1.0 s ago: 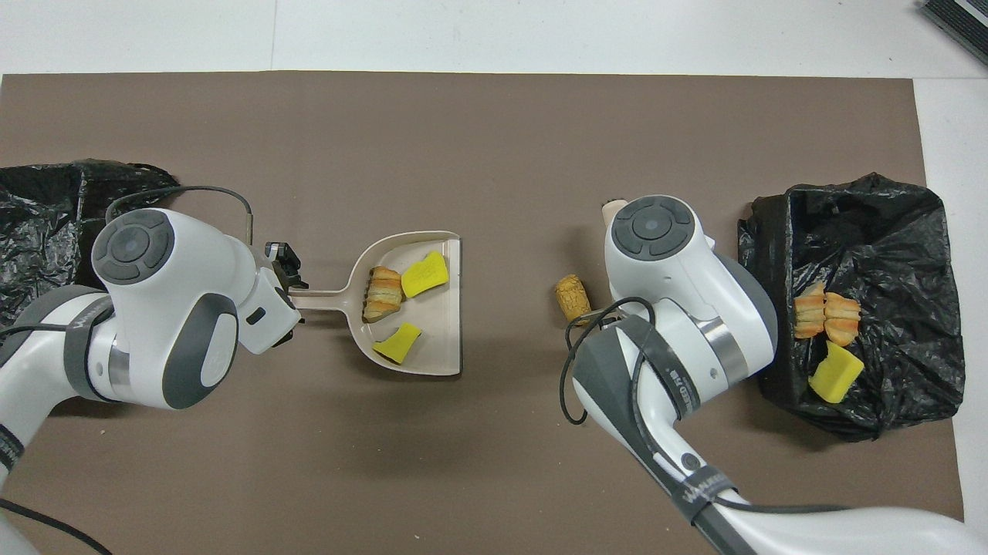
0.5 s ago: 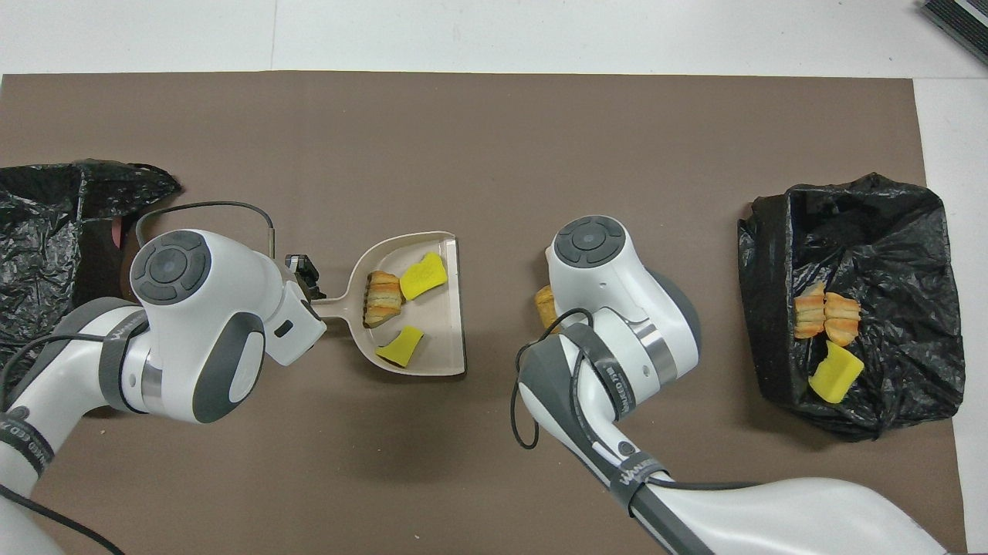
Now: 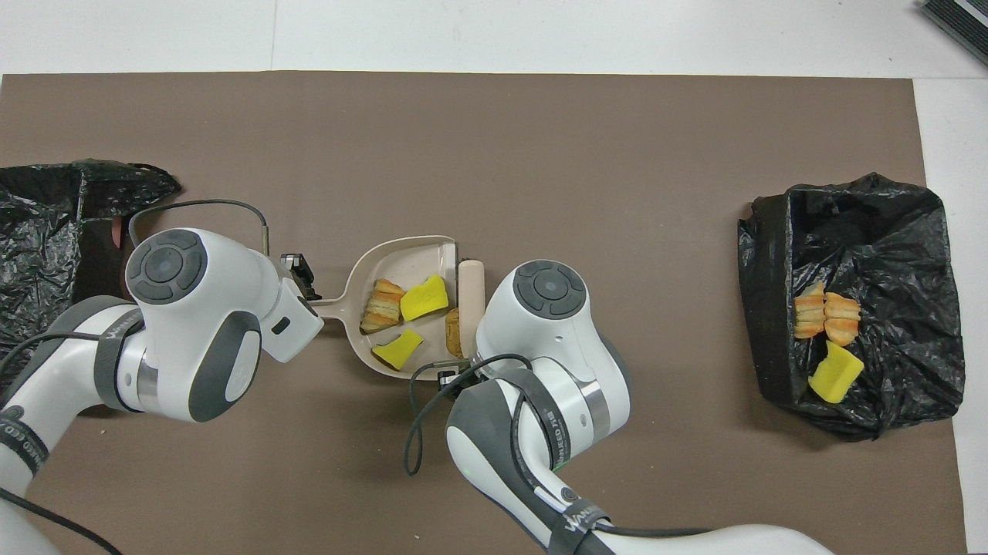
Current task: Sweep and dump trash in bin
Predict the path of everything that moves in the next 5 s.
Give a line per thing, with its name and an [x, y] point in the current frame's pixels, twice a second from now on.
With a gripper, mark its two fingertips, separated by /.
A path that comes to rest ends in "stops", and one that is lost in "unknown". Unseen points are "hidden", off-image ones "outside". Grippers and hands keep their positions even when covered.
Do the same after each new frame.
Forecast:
beige dustpan: [394, 307] [406, 315] [405, 316] [340, 285] [272, 252] [96, 255] [12, 270] [0, 270] hidden [0, 308] [59, 259]
beige hand brush: [469, 351] [465, 365] [484, 386] [507, 442] [490, 469] stops
striped pastry piece: [381, 305] [395, 312] [393, 312] [329, 281] [262, 252] [89, 260] hidden hidden hidden [15, 262] [15, 262]
yellow sponge block: [425, 298] [434, 295] [430, 288] [367, 255] [303, 220] [130, 223] hidden hidden hidden [32, 222] hidden
yellow sponge wedge: [397, 348] [408, 350] [404, 348] [340, 318] [275, 289] [101, 299] hidden hidden hidden [14, 313] [14, 313]
brown bread nugget: [457, 331] [447, 340] [436, 340] [380, 308] [317, 277] [144, 284] hidden [0, 285] [32, 284] [57, 284] [57, 284]
robot's left gripper: [313, 318]/[313, 298] [334, 329]/[336, 309] [330, 328]/[331, 308] [246, 290]/[248, 269] [103, 266]/[104, 243] outside outside outside outside outside outside
robot's right gripper: [480, 399]/[464, 400] [441, 405]/[424, 402] [502, 442]/[482, 440] [516, 501]/[497, 501] [510, 534]/[493, 535] [508, 520]/[491, 520] [505, 513]/[488, 512] [520, 505]/[465, 505] [571, 410]/[507, 404] [688, 320]/[620, 307] [830, 298]/[752, 285]

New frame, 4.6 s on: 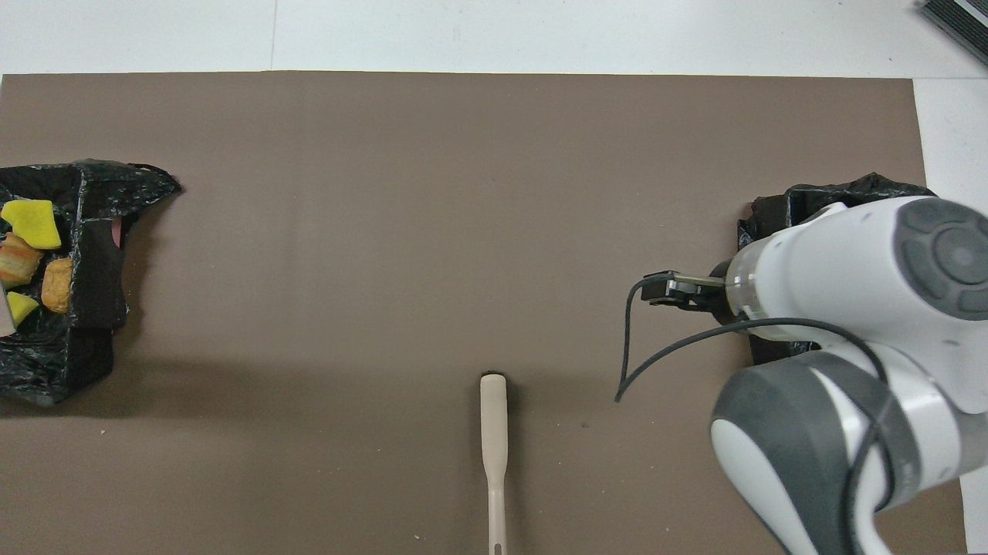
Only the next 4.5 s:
beige dustpan: [0, 308] [76, 245] [153, 182] [302, 184] [392, 202] [415, 206] [454, 219] [471, 228] stops
robot's left gripper: outside outside [73, 258]/[53, 240] [270, 267]/[248, 258] [418, 273]/[397, 271] [476, 285]/[456, 285] [467, 265]/[410, 270] [351, 213]/[287, 220] [198, 210]/[126, 212] [132, 261]/[51, 257]
robot's right gripper: [720, 310]/[650, 297] [853, 296]/[774, 281] outside/[909, 265] [986, 283]/[902, 270] [969, 281]/[884, 271] [978, 283]/[893, 271] [975, 284]/[891, 272] [970, 284]/[884, 274] [960, 283]/[874, 275] [960, 283]/[874, 275]

